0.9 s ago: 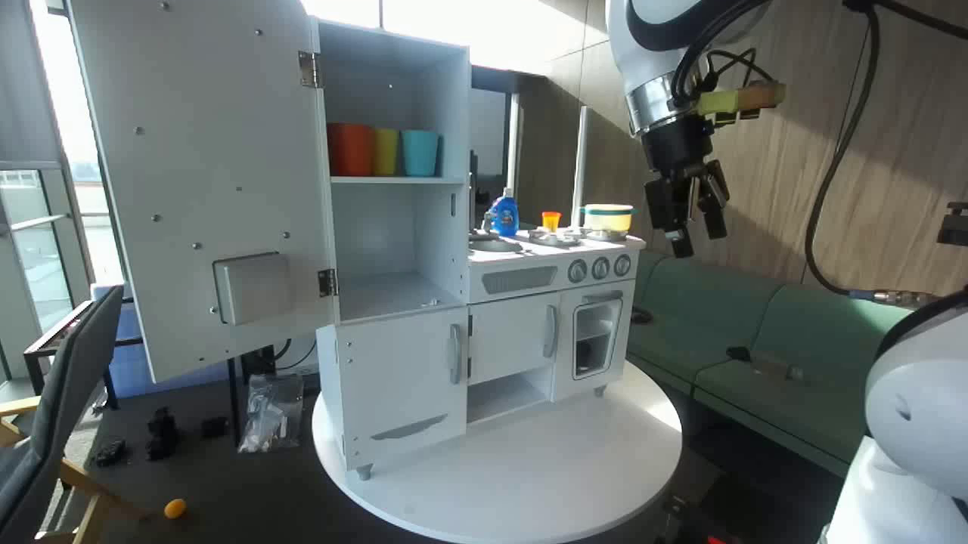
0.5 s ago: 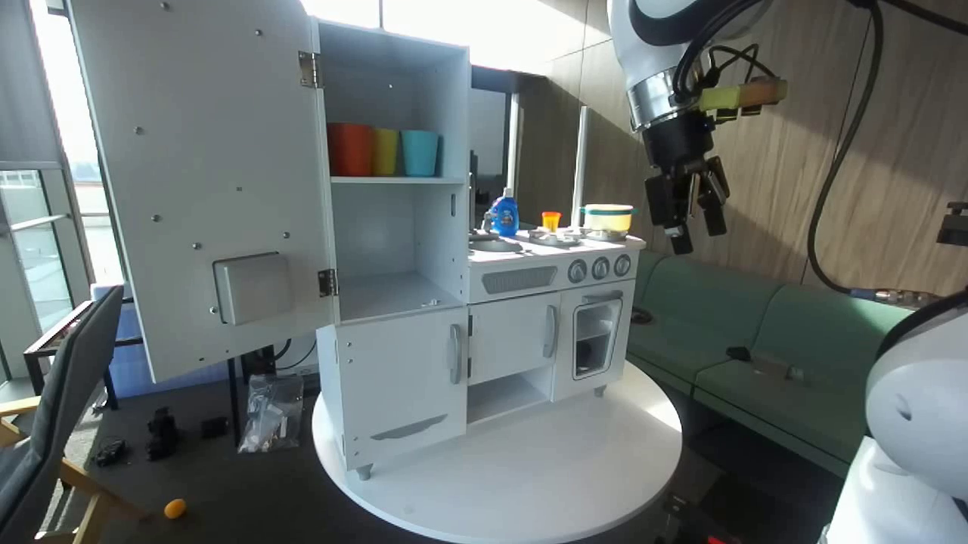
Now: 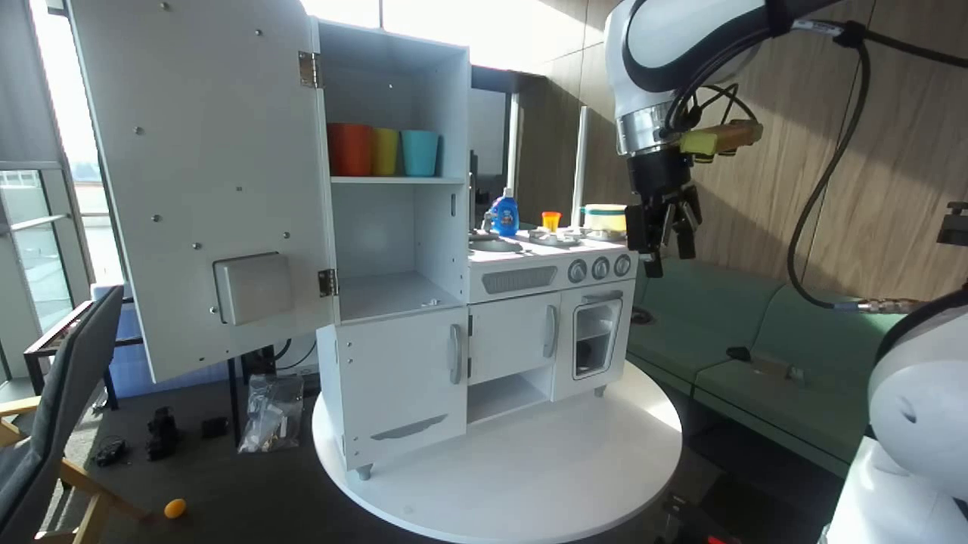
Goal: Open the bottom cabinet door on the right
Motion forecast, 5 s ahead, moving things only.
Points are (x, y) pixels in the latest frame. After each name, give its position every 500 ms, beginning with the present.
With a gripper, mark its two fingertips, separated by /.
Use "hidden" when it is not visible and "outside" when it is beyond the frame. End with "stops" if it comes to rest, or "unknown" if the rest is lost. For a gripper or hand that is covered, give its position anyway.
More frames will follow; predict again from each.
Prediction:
gripper: (686, 257)/(656, 276) (664, 297)/(626, 315) (679, 321)/(633, 336) (681, 351)/(631, 355) (664, 348)/(616, 348) (677, 326)/(634, 314) (675, 329)/(641, 308) (640, 312)/(621, 284) (623, 299)/(616, 267) (629, 300)/(618, 268) (622, 320)/(606, 289)

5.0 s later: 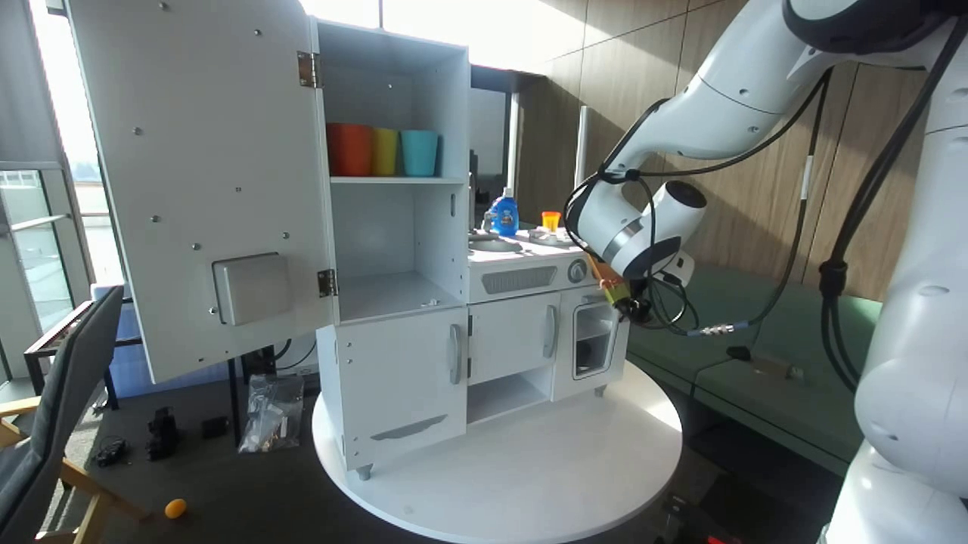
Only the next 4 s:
white cabinet door with window: (593, 340) (593, 340) (593, 340) (593, 340) (601, 344) (615, 350) stops
gripper: (622, 320)/(606, 289) (618, 329)/(600, 300) (615, 316)/(599, 287) (616, 328)/(598, 299) (631, 332)/(610, 304) (654, 332)/(628, 305) stops

